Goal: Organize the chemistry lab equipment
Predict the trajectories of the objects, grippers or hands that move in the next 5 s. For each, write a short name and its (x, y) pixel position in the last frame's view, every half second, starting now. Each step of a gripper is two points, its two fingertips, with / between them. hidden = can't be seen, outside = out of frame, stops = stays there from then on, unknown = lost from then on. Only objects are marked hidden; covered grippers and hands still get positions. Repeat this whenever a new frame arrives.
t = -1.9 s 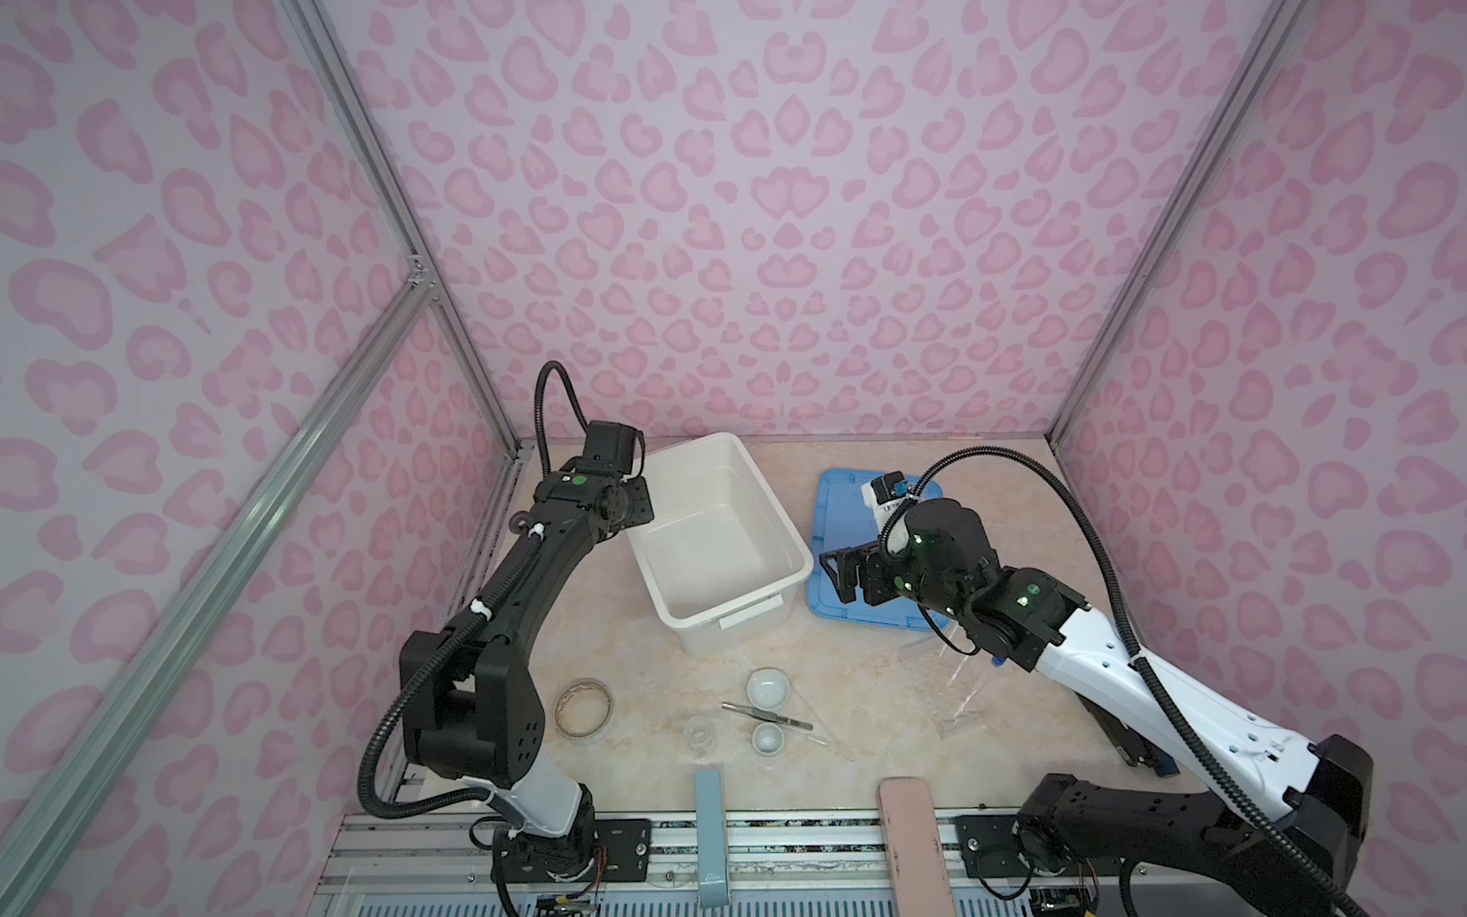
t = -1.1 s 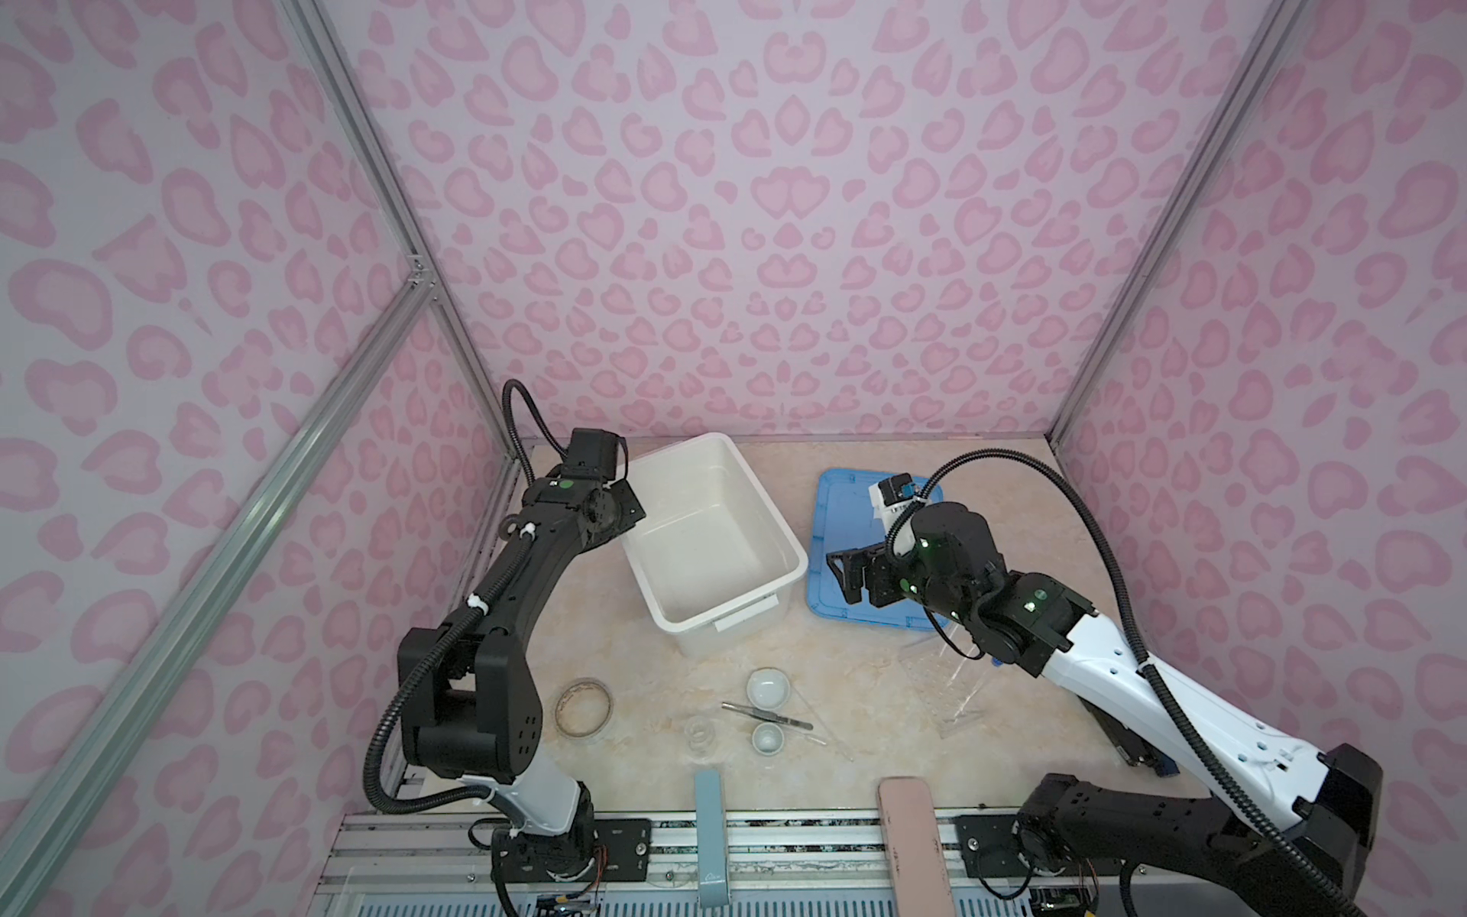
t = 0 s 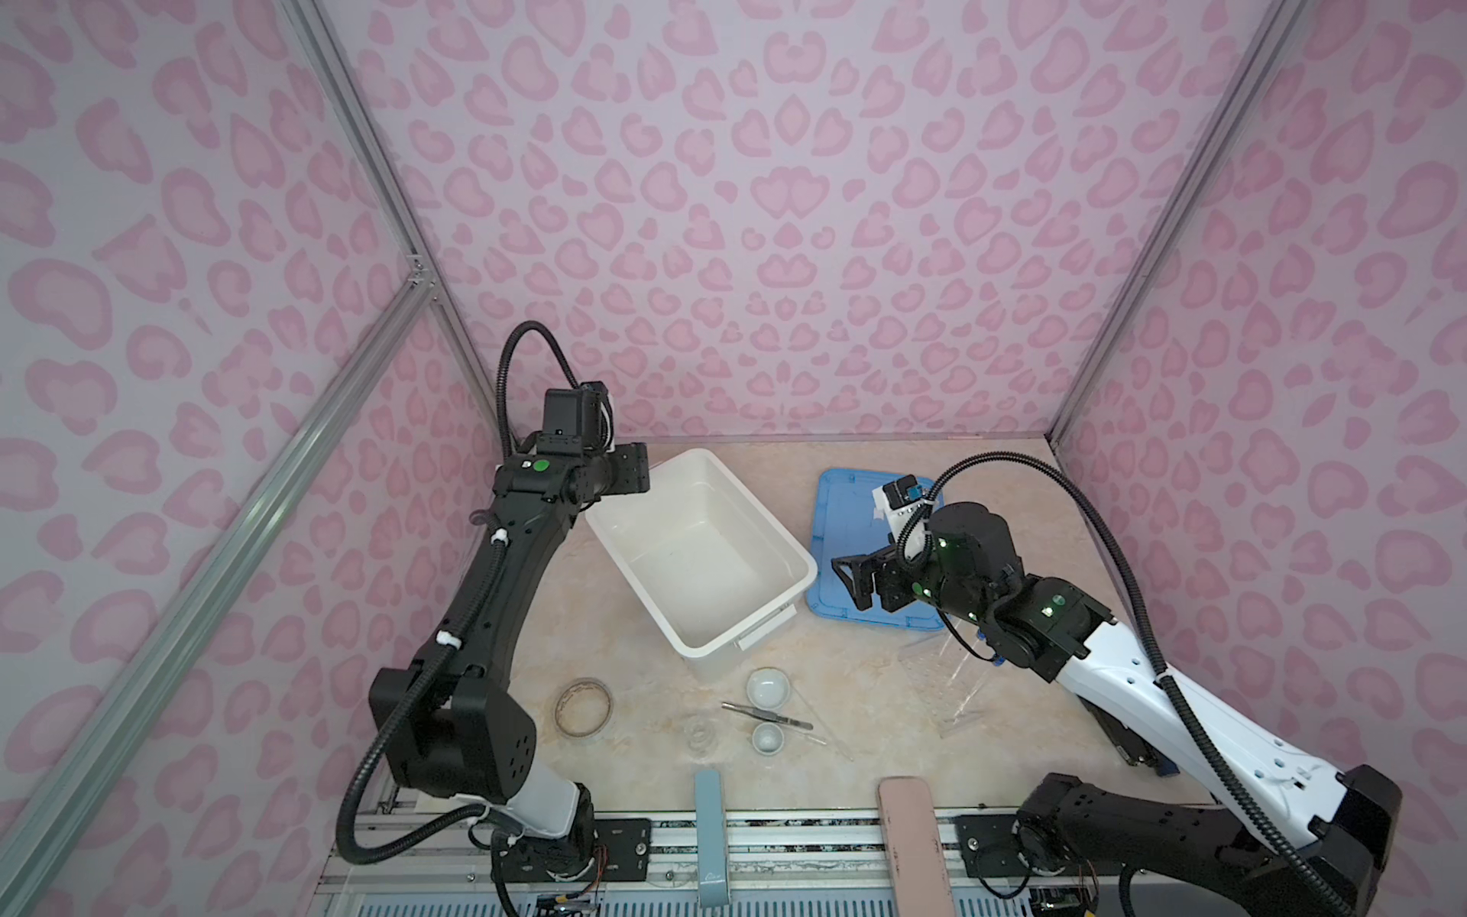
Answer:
white plastic bin: (704, 559) (704, 559) (705, 558) (711, 546) (715, 522) (723, 528) (724, 530) (725, 531) stops
robot's left gripper: (598, 467)/(645, 465) (621, 475)/(660, 485) (628, 481)/(653, 489) (616, 498)/(632, 502) (610, 511)/(624, 513) (616, 542)/(628, 541) (613, 552)/(632, 551) (616, 556)/(628, 555) (614, 557)/(634, 556) (619, 570)/(647, 564) (595, 576)/(653, 563)

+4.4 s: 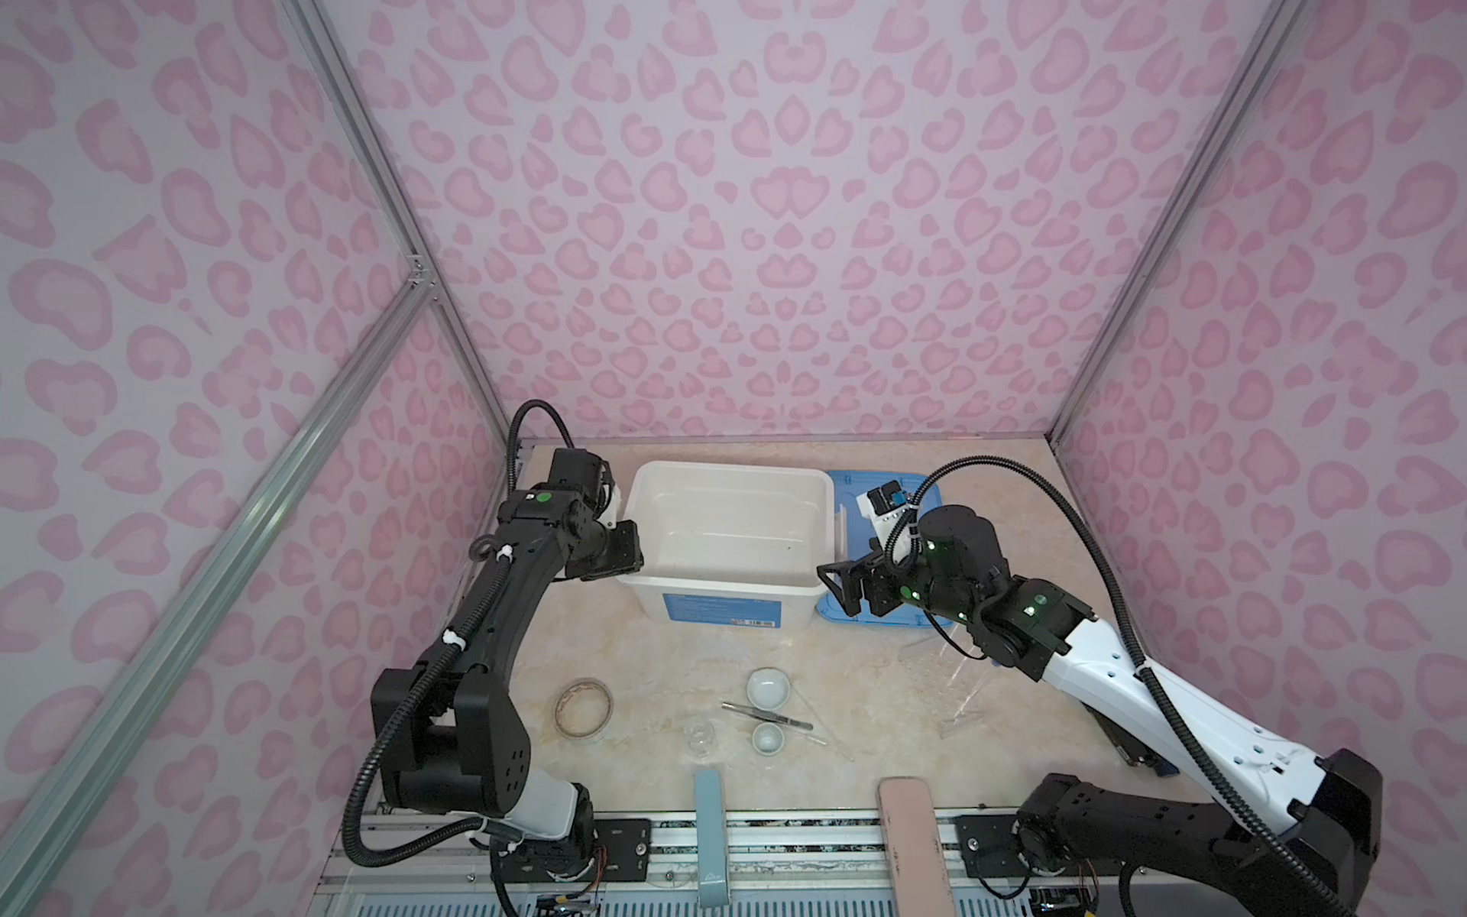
robot's left gripper: (619, 566)/(644, 561) (608, 579)/(655, 568) (608, 609)/(673, 602) (667, 711)/(733, 716) (680, 727)/(723, 730) (685, 734)/(719, 737) (686, 734)/(718, 737) (685, 694)/(717, 697) (651, 551)/(683, 551) (658, 557)/(687, 559) (667, 578)/(696, 578)
robot's right gripper: (819, 571)/(868, 545) (822, 571)/(872, 545) (828, 597)/(879, 560) (808, 637)/(858, 592) (808, 641)/(858, 597) (814, 641)/(865, 598) (817, 640)/(869, 598) (817, 633)/(869, 590) (794, 598)/(849, 558) (776, 595)/(831, 556) (772, 590)/(826, 552)

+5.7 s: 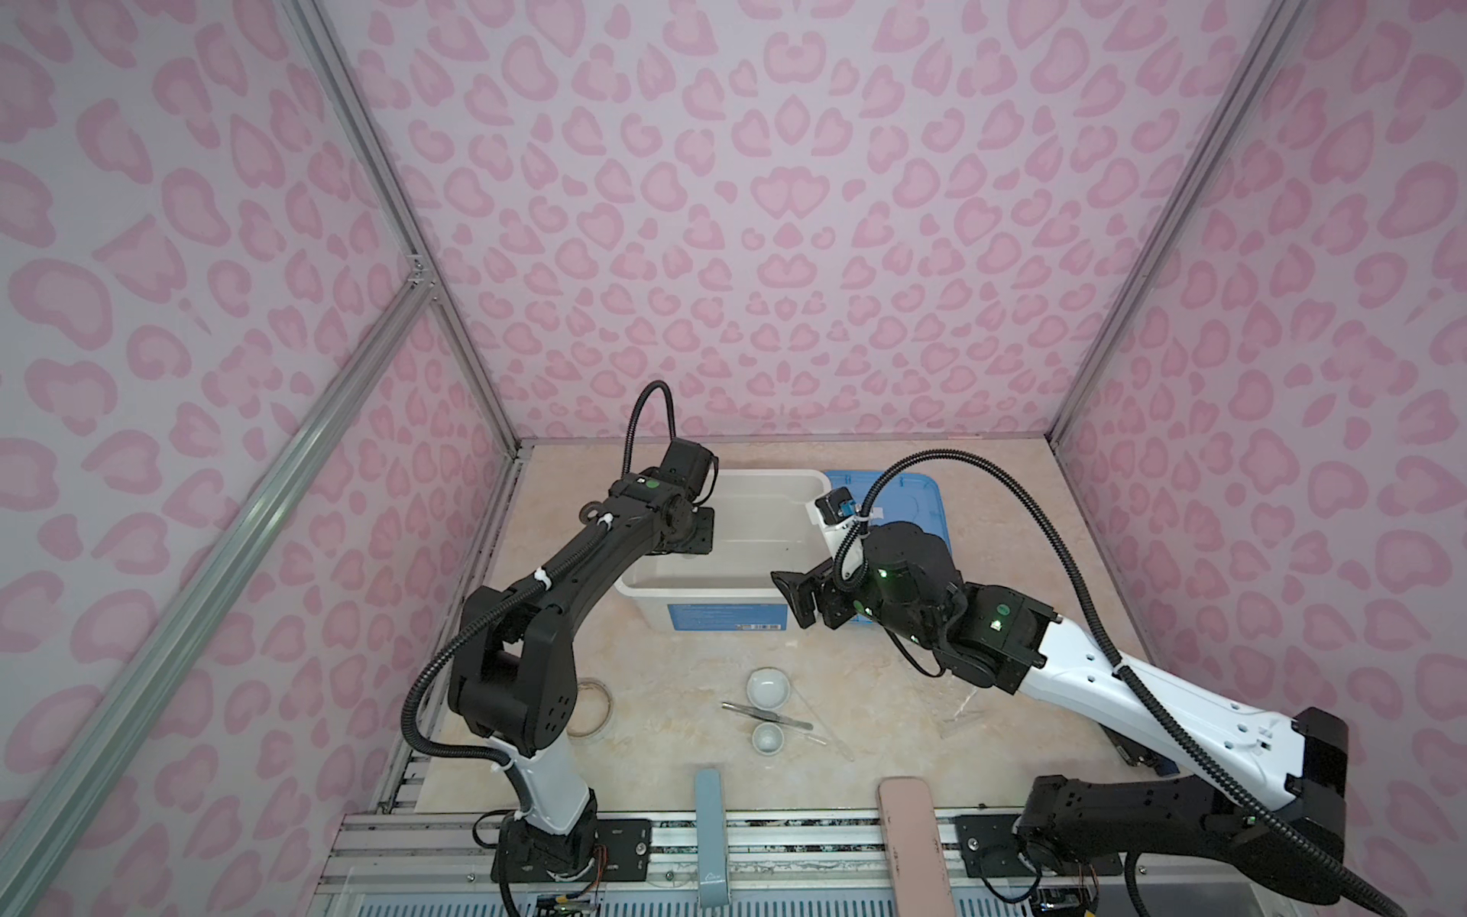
robot's left gripper: (675, 537)/(702, 539) (676, 547)/(702, 549) (677, 561)/(703, 562) (681, 569)/(706, 570) (680, 576)/(711, 576) (667, 555)/(721, 555) (671, 514)/(734, 515) (712, 636)/(777, 651) (742, 685)/(805, 697) stops
robot's right gripper: (774, 575)/(829, 540) (771, 576)/(826, 540) (771, 579)/(825, 543) (771, 579)/(824, 544) (771, 579)/(825, 544) (774, 574)/(828, 540) (793, 580)/(848, 542) (838, 620)/(893, 587) (844, 651)/(897, 617) stops

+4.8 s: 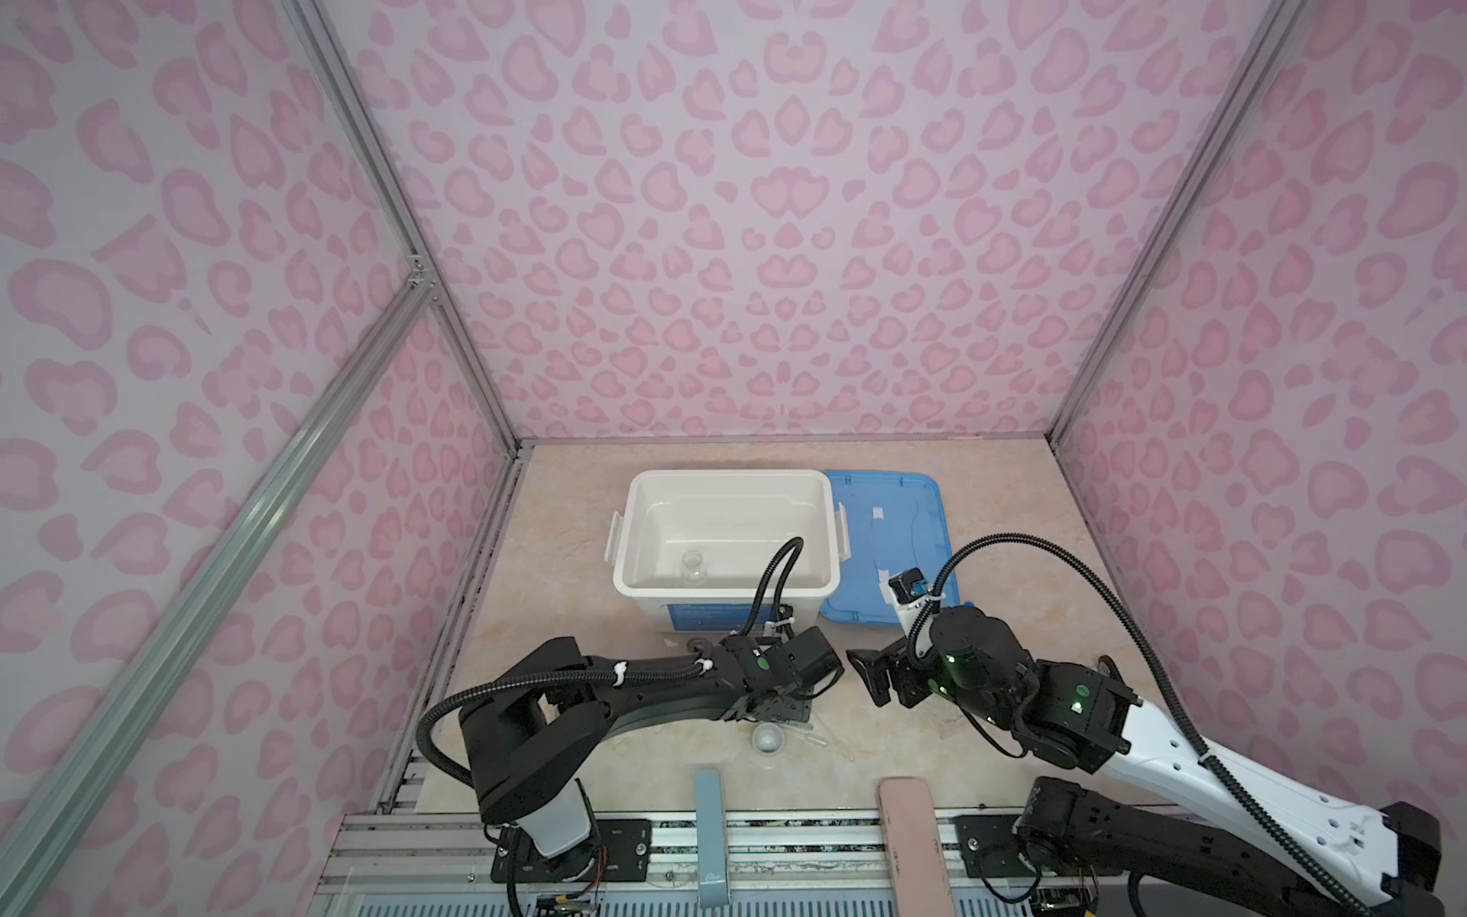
robot's left gripper: (749, 682)/(797, 692) (746, 687)/(792, 698) (750, 684)/(794, 695) (752, 684)/(791, 694) (754, 678)/(794, 689) (748, 661)/(792, 671) (705, 577)/(751, 580) (655, 549)/(697, 549) (661, 561)/(699, 562) (669, 567)/(707, 568) (676, 551)/(713, 557)
robot's right gripper: (849, 654)/(902, 621) (844, 655)/(897, 622) (843, 654)/(896, 621) (841, 651)/(895, 619) (841, 646)/(894, 614) (847, 625)/(902, 592) (808, 593)/(862, 557) (774, 548)/(827, 520) (756, 537)/(804, 508) stops

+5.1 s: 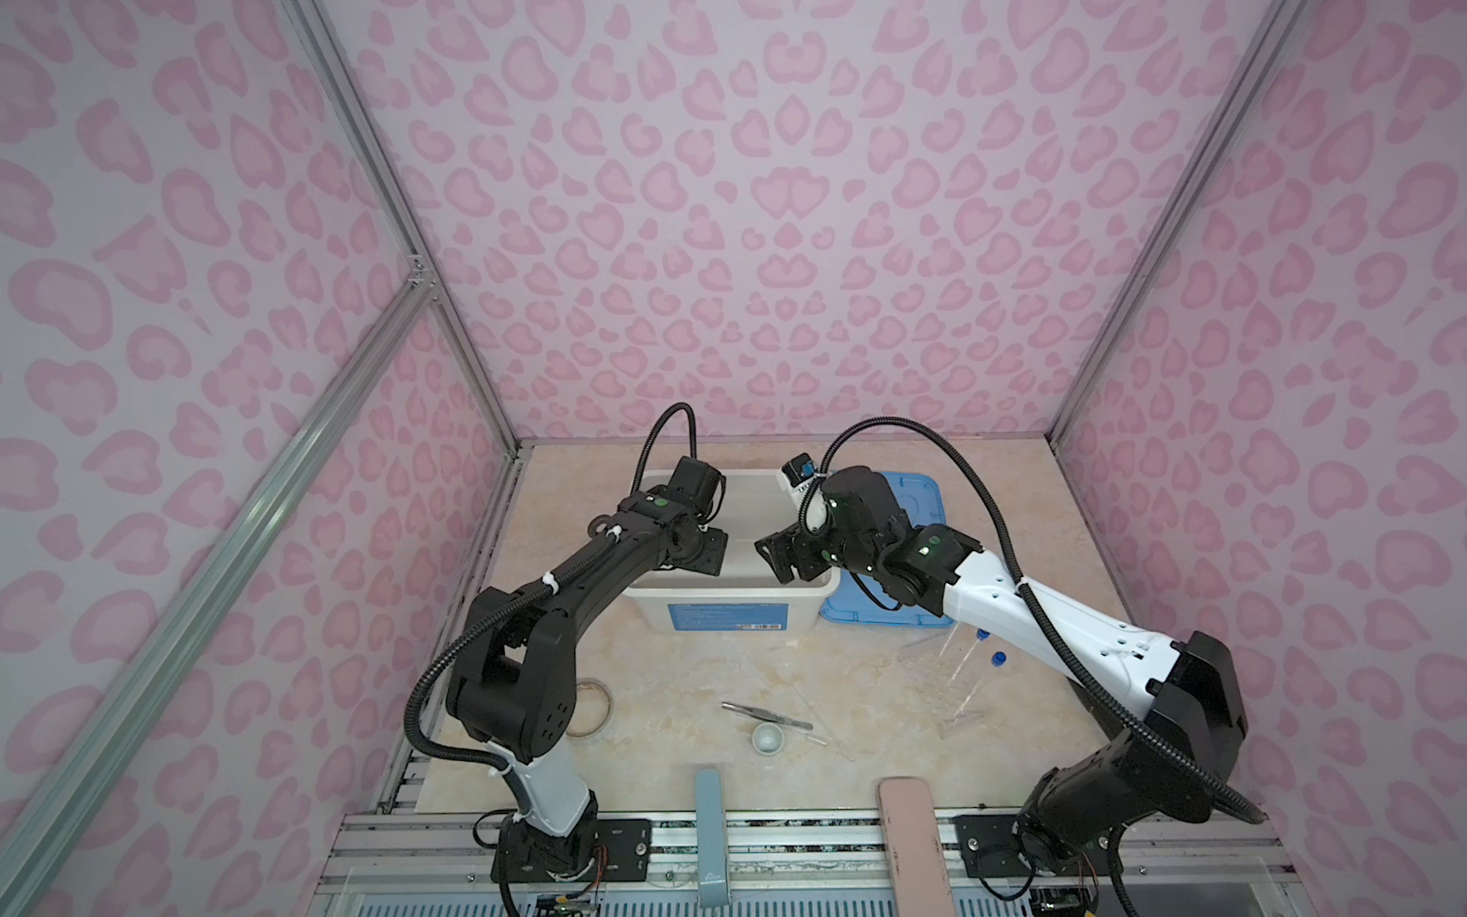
robot's left gripper: (678, 551)/(715, 559) (686, 555)/(720, 568) (691, 566)/(724, 579) (692, 578)/(725, 590) (692, 582)/(724, 593) (687, 565)/(733, 579) (680, 529)/(734, 540) (684, 534)/(745, 547) (731, 662)/(784, 681) (750, 727)/(797, 744) (746, 734)/(790, 749)
robot's right gripper: (757, 546)/(805, 517) (759, 550)/(806, 522) (758, 550)/(806, 522) (758, 549)/(806, 522) (759, 547)/(806, 520) (761, 546)/(809, 518) (773, 537)/(824, 507) (815, 567)/(867, 531) (855, 639)/(903, 602) (853, 677)/(899, 642) (847, 680)/(893, 645)

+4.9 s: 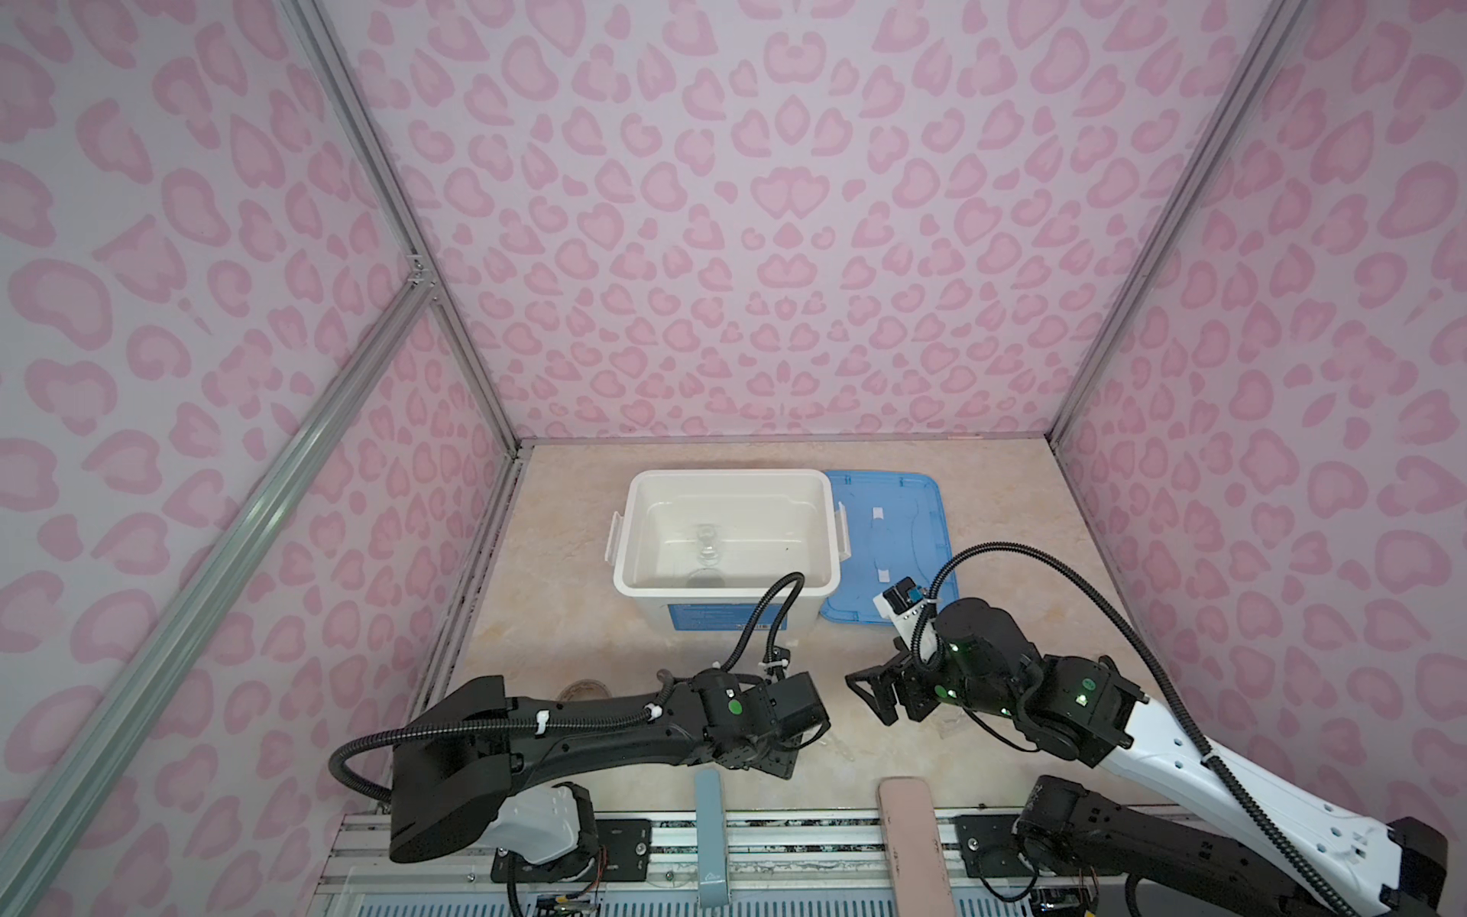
robot's left gripper: (744, 733)/(788, 748) (747, 733)/(786, 747) (752, 735)/(783, 747) (752, 735)/(780, 745) (754, 711)/(784, 720) (722, 600)/(754, 605) (718, 534)/(745, 537) (722, 530)/(747, 535) (718, 547)/(743, 552) (727, 552)/(752, 557) (732, 555)/(756, 560)
robot's right gripper: (848, 681)/(893, 646) (845, 678)/(891, 644) (845, 677)/(891, 643) (845, 676)/(892, 642) (840, 658)/(887, 624) (825, 581)/(877, 551) (798, 548)/(848, 520) (790, 543)/(838, 517) stops

